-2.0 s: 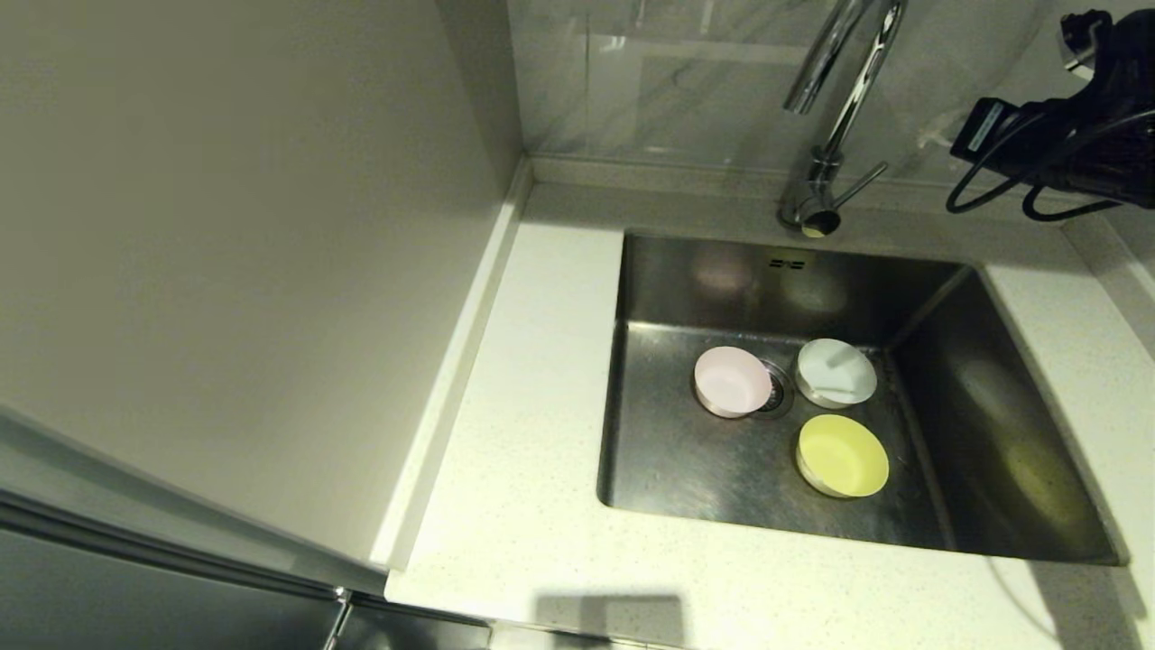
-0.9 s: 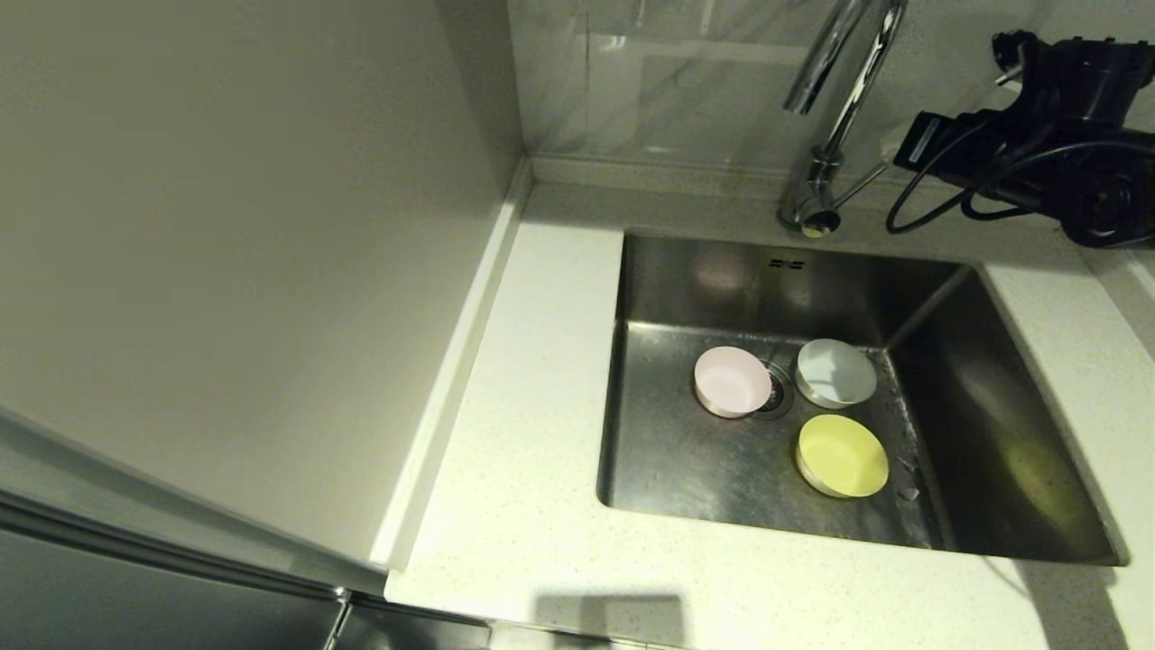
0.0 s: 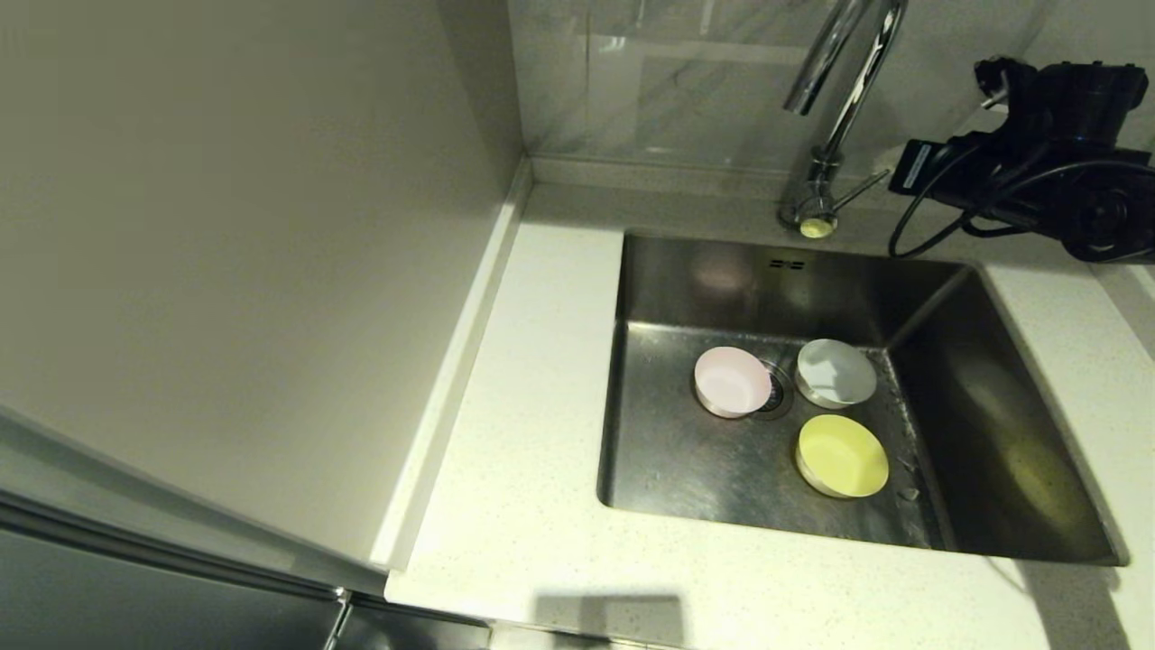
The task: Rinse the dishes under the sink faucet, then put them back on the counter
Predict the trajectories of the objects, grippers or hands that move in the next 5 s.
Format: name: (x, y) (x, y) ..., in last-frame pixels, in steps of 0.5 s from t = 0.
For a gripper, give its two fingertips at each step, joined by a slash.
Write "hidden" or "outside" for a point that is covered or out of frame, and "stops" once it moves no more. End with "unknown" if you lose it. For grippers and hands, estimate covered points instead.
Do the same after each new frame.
robot's right gripper: (879, 170)/(881, 171) (886, 181)/(888, 181) (924, 135)/(925, 136) (1009, 166)/(1011, 166) (1049, 319)/(1052, 319) (1142, 510)/(1145, 510) outside outside outside stops

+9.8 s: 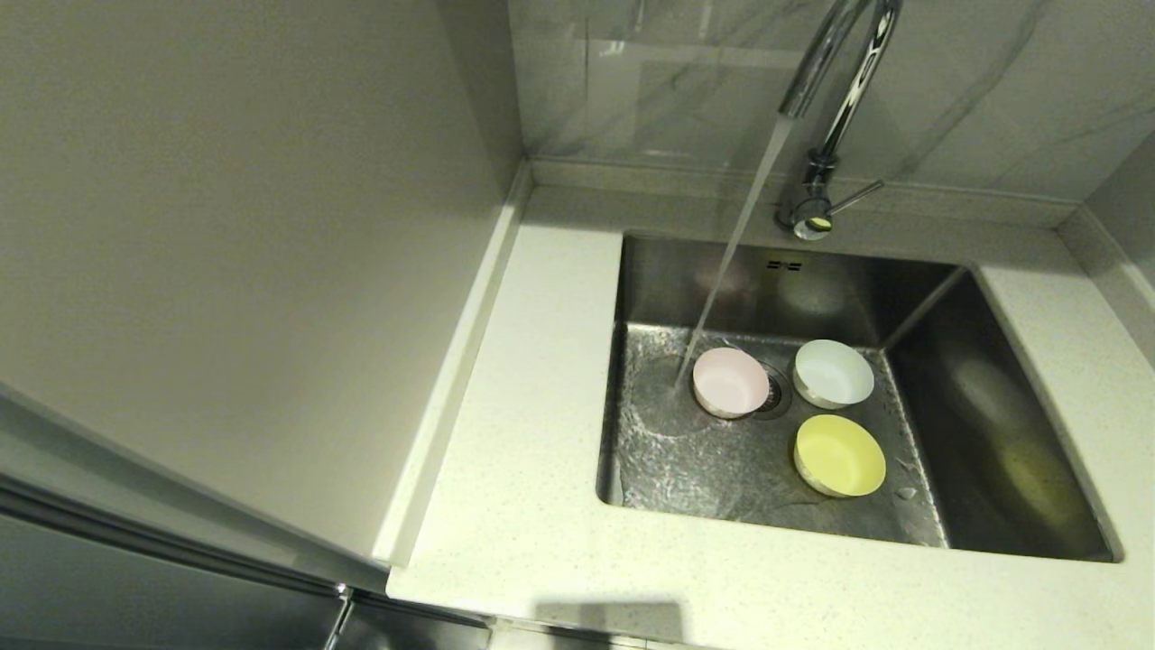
robot's right gripper: outside outside outside outside outside outside outside outside outside (1149, 524)/(1152, 524) (1001, 315)/(1003, 315)

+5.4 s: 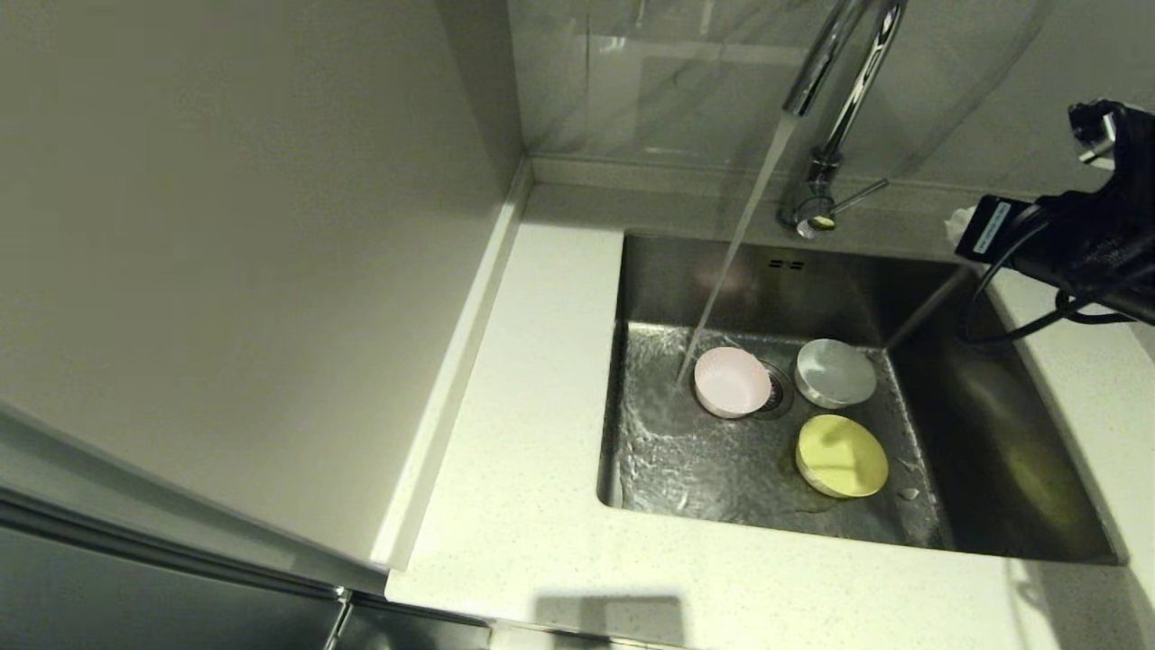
robot's right gripper: (954, 228)/(956, 228) (911, 201)/(913, 201) (881, 202)/(882, 202) (871, 189)/(872, 189) (864, 187)/(866, 187) (882, 209)/(884, 209) (922, 333)/(924, 333) (898, 380)/(899, 380) (868, 424)/(886, 418) (852, 422)/(901, 404) (822, 395)/(877, 377)

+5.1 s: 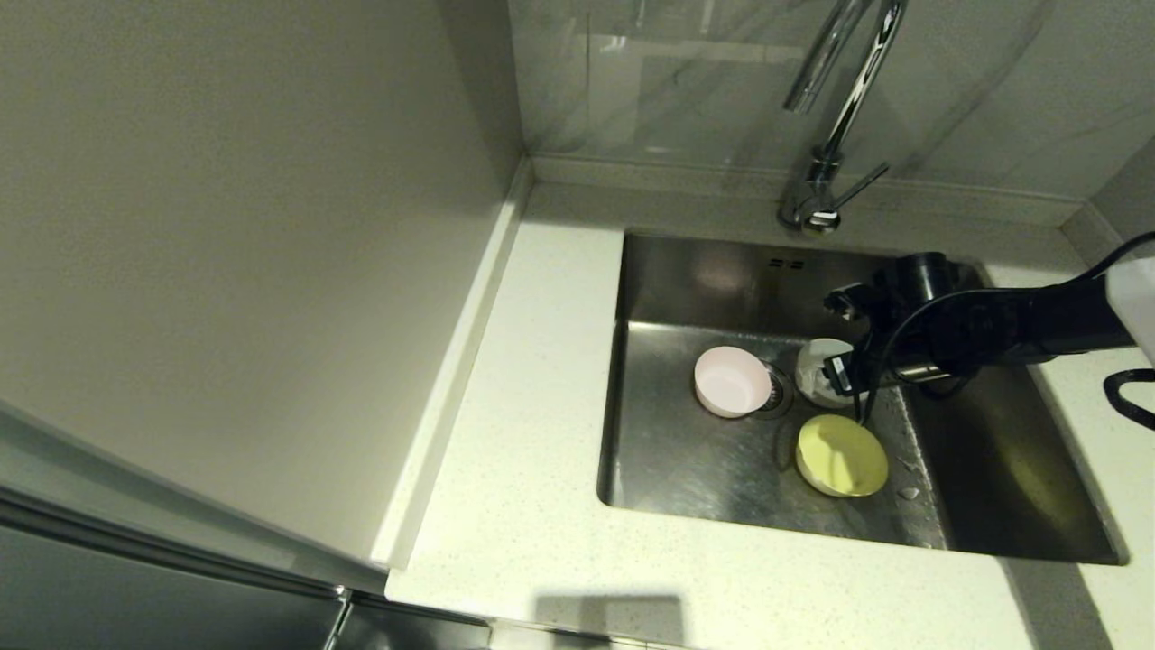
white bowl: (836, 372) (836, 372) (836, 372) (841, 368) (846, 363) (823, 354) (818, 279) (850, 205) (888, 135) (909, 112) (958, 247)
robot's right gripper: (815, 391)/(868, 374) (805, 405)/(851, 382) (812, 405)/(837, 392) (828, 387)/(828, 387) (827, 372)/(828, 372) (813, 345)/(814, 345) (815, 237)/(815, 240) (859, 137)/(857, 139) (906, 83)/(904, 85) (930, 64)/(928, 66) (959, 165)/(957, 168)

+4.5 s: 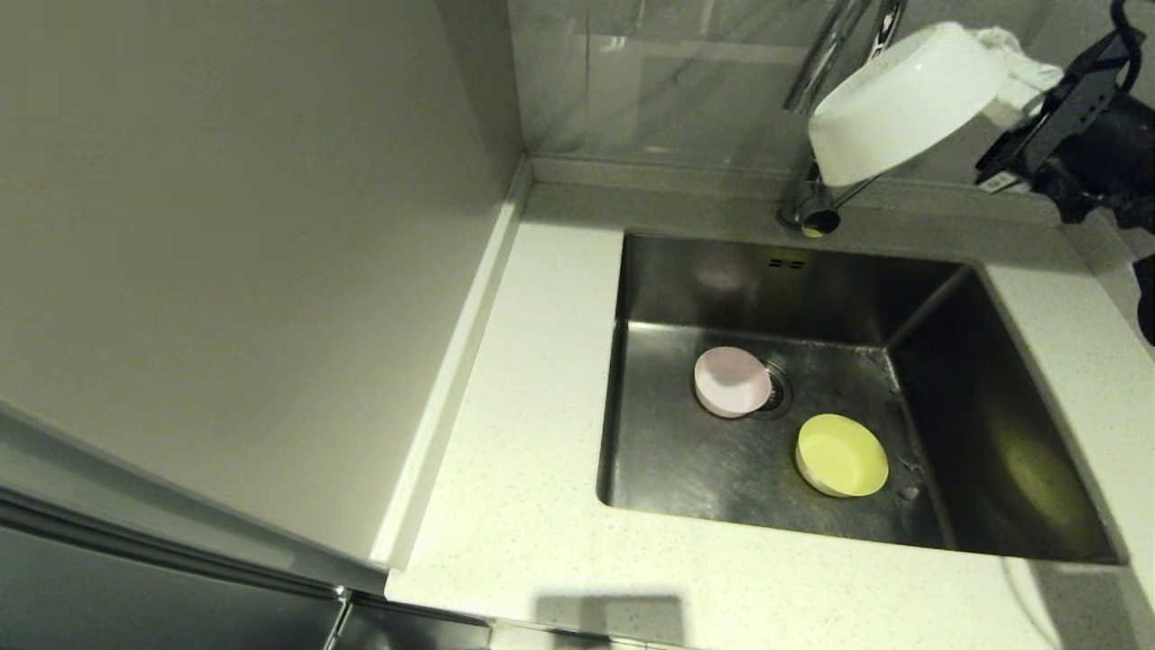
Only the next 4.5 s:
white bowl: (906, 103) (955, 238) (981, 215) (1006, 181) (1042, 133) (1118, 62) (1153, 72) (1033, 93) (989, 321) (1014, 293)
robot's right gripper: (935, 51)/(932, 53) (956, 154)/(954, 157) (1025, 96)/(1023, 99) (920, 166)/(920, 168) (998, 47)/(998, 50) outside outside outside (932, 328)/(934, 330) (999, 321)/(1000, 319)

